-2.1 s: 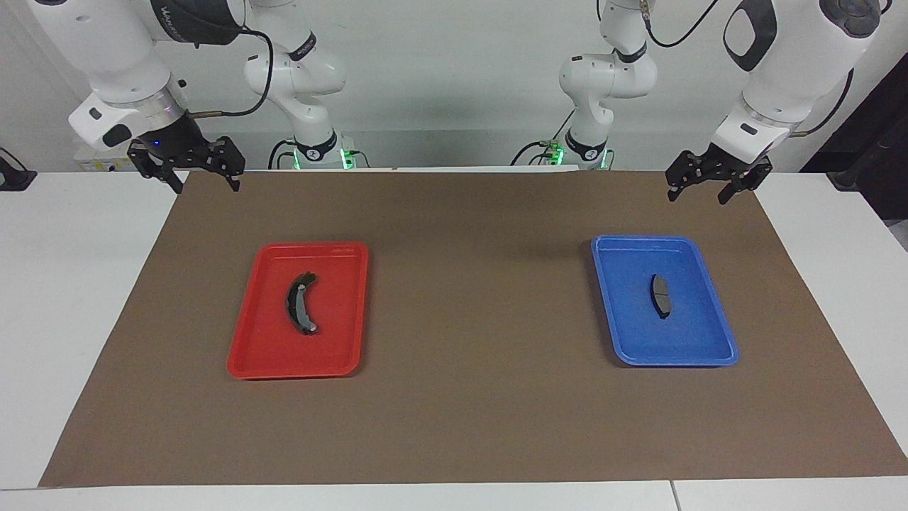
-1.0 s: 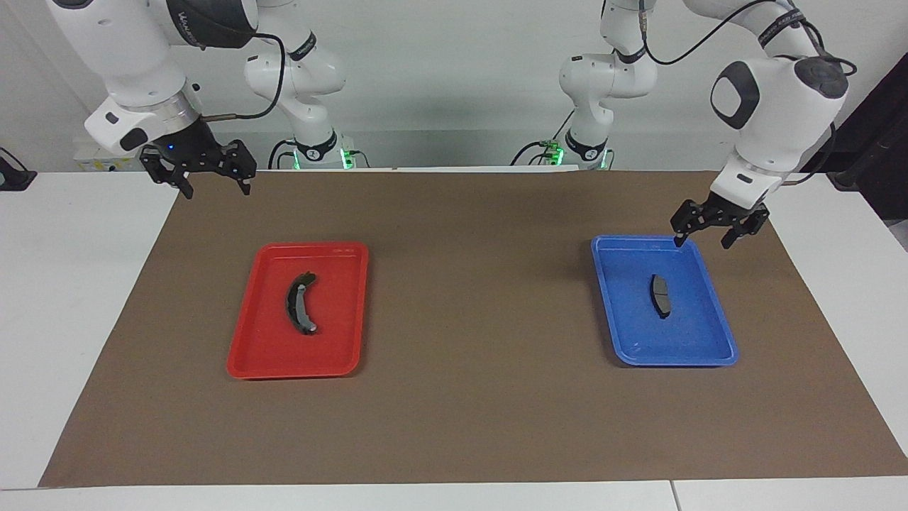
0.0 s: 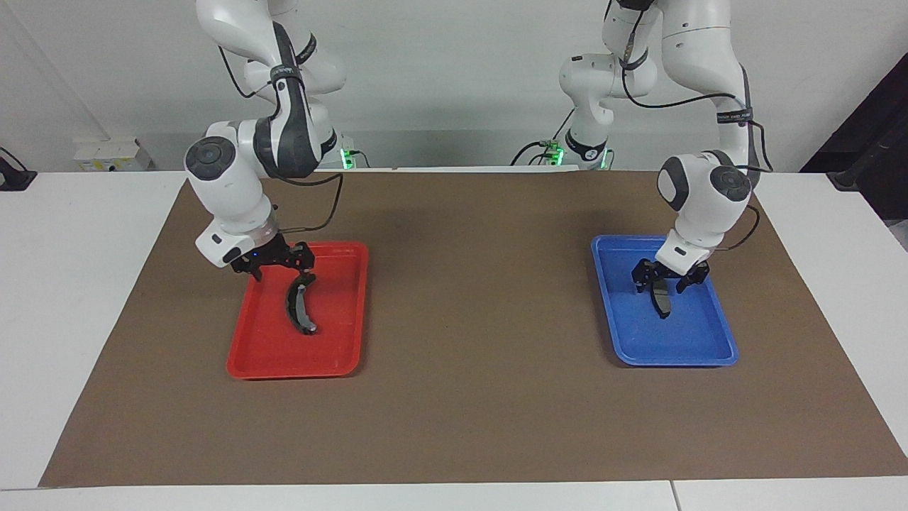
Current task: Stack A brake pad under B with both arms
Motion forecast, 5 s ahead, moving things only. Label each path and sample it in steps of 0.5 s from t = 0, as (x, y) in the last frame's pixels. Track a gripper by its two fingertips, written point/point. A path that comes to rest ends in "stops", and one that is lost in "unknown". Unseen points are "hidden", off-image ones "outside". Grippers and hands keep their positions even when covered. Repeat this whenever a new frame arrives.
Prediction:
small dark brake pad: (660, 295) (660, 296) (665, 296) (650, 291) (585, 282) (501, 271) (464, 280) (453, 287) stops
robot's left gripper: (642, 291)/(678, 292) (645, 296)/(670, 296) (653, 297)/(669, 296) (672, 286)/(690, 286) (556, 274)/(574, 272) (479, 264)/(497, 263) (452, 282)/(468, 281) (442, 288)/(458, 286) (437, 289)/(462, 287) (456, 291)/(494, 283) (536, 250)/(581, 241)
robot's right gripper: (263, 280)/(304, 278) (275, 293)/(309, 291) (282, 301)/(311, 300) (287, 301)/(307, 301) (284, 299)/(301, 299) (279, 298)/(297, 298) (275, 298)/(293, 297) (275, 298)/(293, 297) (274, 298)/(291, 297) (272, 296)/(290, 296) (294, 289)/(313, 288)

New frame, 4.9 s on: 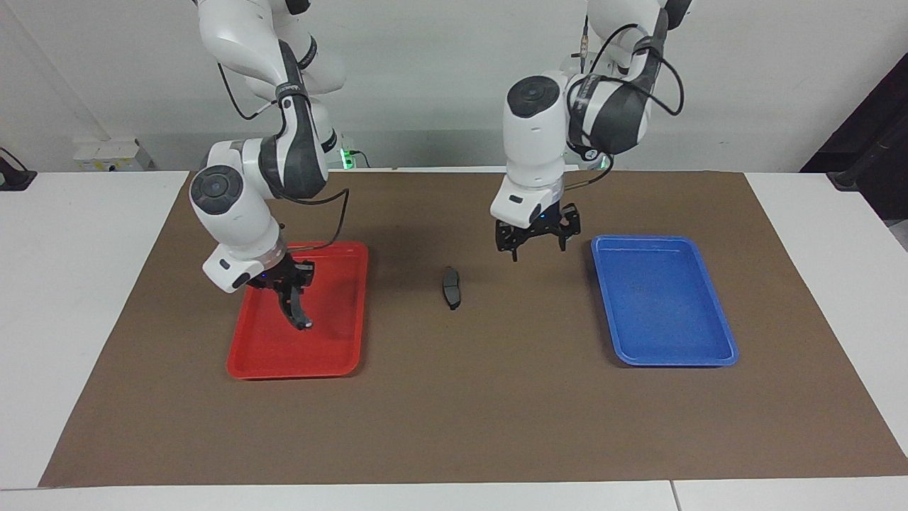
large curved brake pad: (294, 299) (388, 281) (443, 282) (448, 287) stops
robot's left gripper: (519, 258)/(563, 248) (637, 212)/(687, 206) (683, 180)/(733, 176) (676, 184)/(724, 181) (671, 185)/(720, 182) stops
robot's right gripper: (284, 291)/(303, 290) (375, 274)/(393, 273) (428, 278)/(445, 278) (435, 284)/(451, 284) (434, 287)/(450, 287) (434, 287)/(450, 287) (437, 285)/(453, 284) (437, 285)/(453, 284) (432, 284)/(455, 283) (421, 279)/(460, 278) (327, 259)/(372, 261)

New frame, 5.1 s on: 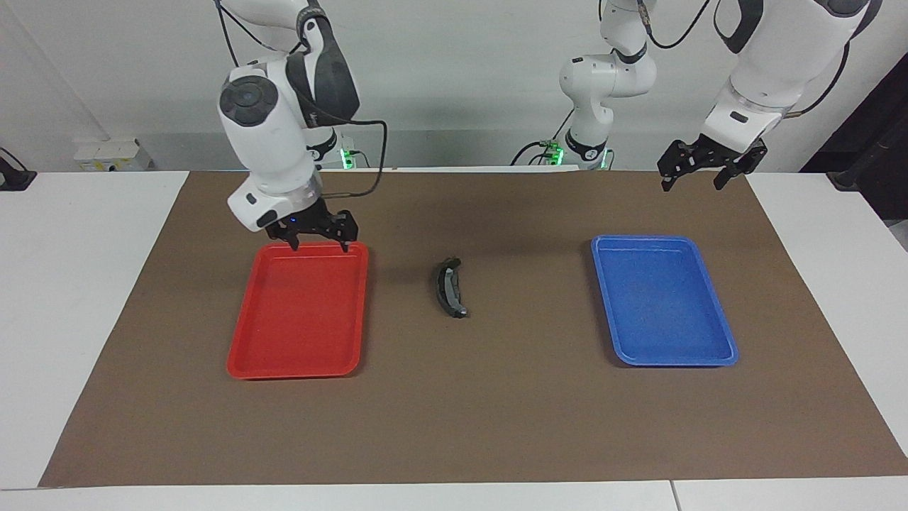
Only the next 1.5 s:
robot's right gripper: (301, 249)/(347, 250) (231, 199)/(279, 202) (202, 193)/(251, 196) (189, 186)/(238, 190)

